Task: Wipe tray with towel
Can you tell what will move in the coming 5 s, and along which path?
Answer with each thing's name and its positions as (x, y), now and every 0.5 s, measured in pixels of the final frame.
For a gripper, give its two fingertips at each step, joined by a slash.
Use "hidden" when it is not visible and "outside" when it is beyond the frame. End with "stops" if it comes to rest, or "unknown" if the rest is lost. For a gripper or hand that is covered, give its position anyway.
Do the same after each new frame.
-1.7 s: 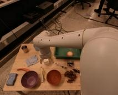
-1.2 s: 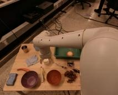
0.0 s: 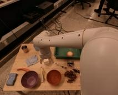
robot's right gripper: (41, 63)/(53, 61) (41, 63)/(53, 61) (39, 58)/(50, 56) (35, 53)/(46, 50) (31, 53)/(41, 50) (31, 53)/(41, 50) (27, 57)/(36, 52) (27, 60)/(35, 55) (27, 62)/(35, 57) (27, 64)/(35, 58) (29, 64)/(33, 61)

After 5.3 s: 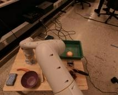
light blue towel: (30, 61) (32, 58) (37, 50) (47, 48) (56, 50) (61, 53) (61, 53) (64, 51) (66, 49) (66, 48) (67, 47)
robot's right gripper: (31, 62)/(32, 61) (33, 59)/(33, 58) (37, 49)/(38, 49) (48, 48)/(49, 47) (57, 50)/(57, 50) (61, 53)/(62, 53) (61, 53)/(62, 53) (64, 51)/(64, 51) (66, 50)/(67, 50) (66, 49)/(66, 49) (66, 47)/(66, 47)

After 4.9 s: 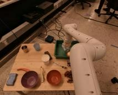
light blue towel: (66, 47) (68, 47) (73, 48) (72, 51) (68, 51) (65, 49) (63, 48) (66, 48) (72, 49) (74, 50) (72, 52)
robot's right gripper: (66, 47)/(66, 47) (67, 47)/(68, 47) (73, 48)/(74, 48) (73, 51)/(73, 51) (69, 51)/(69, 51) (64, 50)/(64, 50) (63, 48)/(64, 48) (67, 48)/(67, 48) (73, 49)/(73, 49) (74, 51)/(75, 51) (72, 52)/(73, 52)

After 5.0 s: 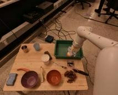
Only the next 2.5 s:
light blue towel: (72, 52) (67, 50) (64, 50) (66, 49) (72, 50) (75, 50)
round orange fruit: (70, 54) (70, 54) (70, 54) (70, 54) (73, 55) (74, 56)
robot's right gripper: (72, 52)/(73, 52) (67, 51)/(67, 51) (64, 50)/(65, 50) (66, 50)/(67, 50) (73, 51)/(73, 51) (76, 51)/(76, 51)

